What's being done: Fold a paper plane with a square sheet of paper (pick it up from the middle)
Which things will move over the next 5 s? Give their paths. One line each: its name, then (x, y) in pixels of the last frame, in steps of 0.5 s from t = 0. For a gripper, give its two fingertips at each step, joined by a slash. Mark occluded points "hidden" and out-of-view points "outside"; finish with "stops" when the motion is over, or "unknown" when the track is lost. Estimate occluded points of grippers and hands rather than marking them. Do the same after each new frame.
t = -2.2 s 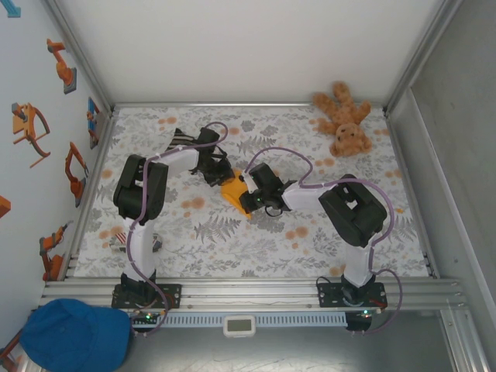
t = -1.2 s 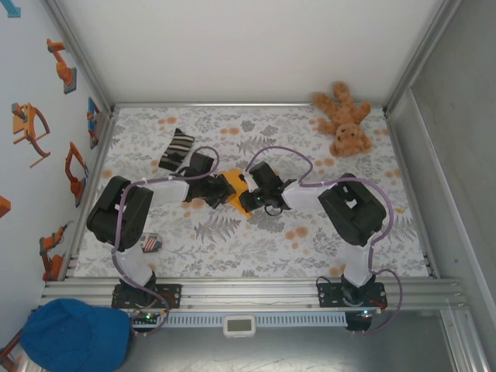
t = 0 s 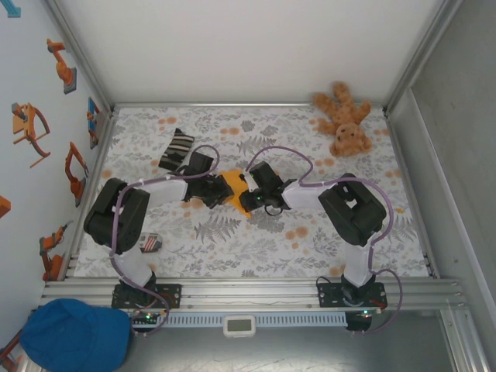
robot's left gripper: (233, 197)/(233, 196) (230, 188)/(232, 186) (227, 181)/(229, 179) (227, 181)/(229, 180) (228, 181)/(229, 180) (234, 187)/(235, 186) (239, 200)/(239, 200) (238, 202)/(238, 202) (239, 202)/(239, 202) (240, 198)/(240, 198) (240, 198)/(240, 198)
robot's right gripper: (241, 201)/(242, 201) (242, 201)/(242, 201) (242, 201)/(242, 201) (243, 201)/(243, 201) (243, 201)/(243, 200) (243, 201)/(243, 201) (243, 201)/(243, 201) (243, 201)/(243, 201) (246, 190)/(255, 189) (246, 191)/(247, 191) (244, 205)/(244, 205)

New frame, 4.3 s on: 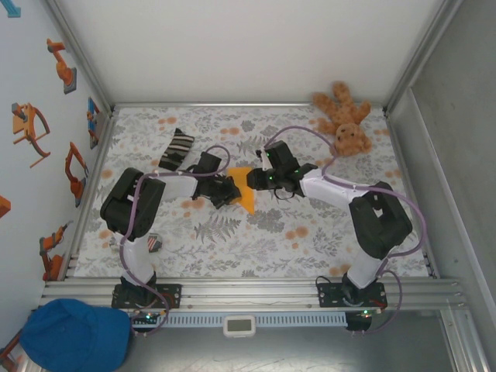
robot's left gripper: (240, 199)/(240, 199) (240, 198)/(240, 198) (240, 198)/(240, 198) (240, 198)/(240, 198) (240, 198)/(240, 198) (241, 197)/(241, 197) (244, 196)/(244, 196) (242, 198)/(242, 198) (220, 184)/(220, 184) (238, 181)/(238, 181) (226, 186)/(226, 186)
robot's right gripper: (248, 181)/(253, 181) (245, 200)/(245, 200) (244, 206)/(244, 206) (250, 214)/(250, 214) (247, 203)/(247, 203) stops

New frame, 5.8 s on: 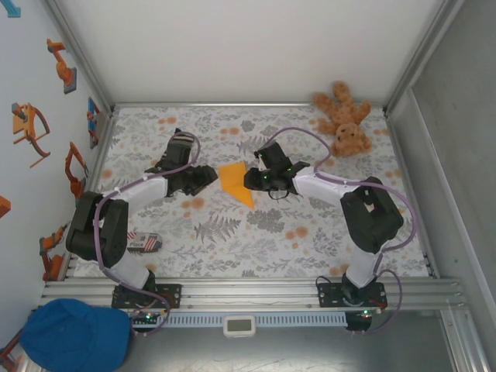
orange paper sheet: (236, 182) (236, 182) (236, 182) (236, 182) (236, 182) (236, 182) (236, 182) (236, 182) (234, 180) (230, 179) (226, 177)
robot's left gripper: (206, 185)/(216, 178) (212, 185)/(221, 178) (213, 185)/(222, 176) (221, 189)/(230, 180) (223, 191)/(230, 184) (225, 190)/(230, 185) (229, 186)/(232, 182) (230, 185)/(231, 184) (225, 179)/(225, 179) (221, 179)/(221, 178) (221, 178)/(222, 178)
robot's right gripper: (246, 182)/(251, 183) (247, 180)/(252, 181) (236, 185)/(239, 185) (240, 188)/(243, 189) (241, 189)/(244, 190) (241, 190)/(244, 191) (241, 190)/(244, 191) (241, 189)/(245, 190) (247, 177)/(254, 176) (234, 194)/(240, 190) (233, 196)/(238, 192)

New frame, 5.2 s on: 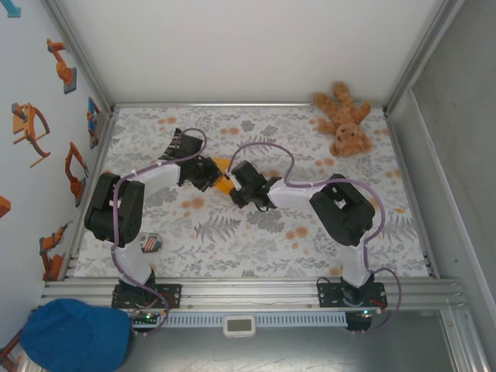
robot's left gripper: (221, 179)/(222, 177) (203, 176)/(210, 169) (211, 182)/(212, 180) (215, 185)/(217, 183) (216, 185)/(217, 183) (215, 185)/(217, 183) (212, 187)/(214, 185) (212, 185)/(214, 183) (215, 185)/(216, 184) stops

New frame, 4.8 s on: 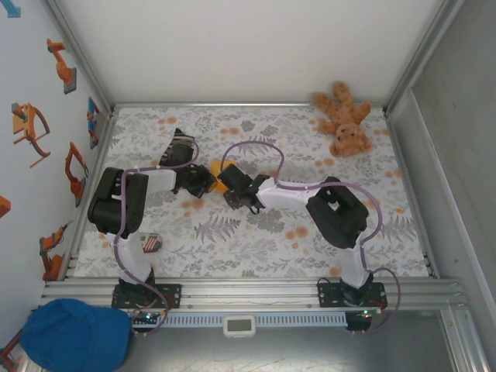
robot's left gripper: (217, 185)/(217, 184) (217, 185)/(217, 184) (217, 185)/(217, 184) (216, 186)/(217, 184) (220, 184)/(222, 181) (224, 181)/(227, 178) (225, 184)/(230, 178) (229, 180)/(234, 175) (229, 183)/(235, 178) stops
robot's right gripper: (231, 197)/(240, 193) (235, 195)/(240, 193) (236, 195)/(237, 194) (237, 196)/(237, 196) (238, 191)/(238, 191) stops

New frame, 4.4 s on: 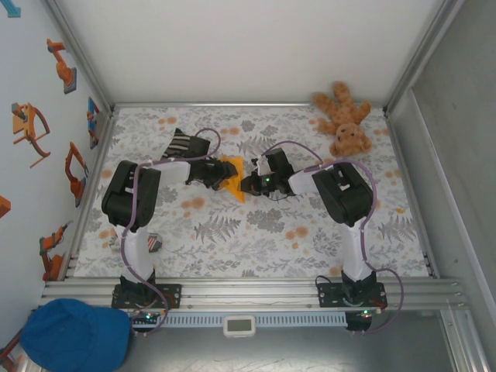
robot's left gripper: (229, 183)/(237, 177) (228, 184)/(237, 178) (228, 185)/(238, 178) (228, 184)/(238, 177) (218, 168)/(229, 159) (231, 169)/(236, 165) (228, 181)/(229, 180) stops

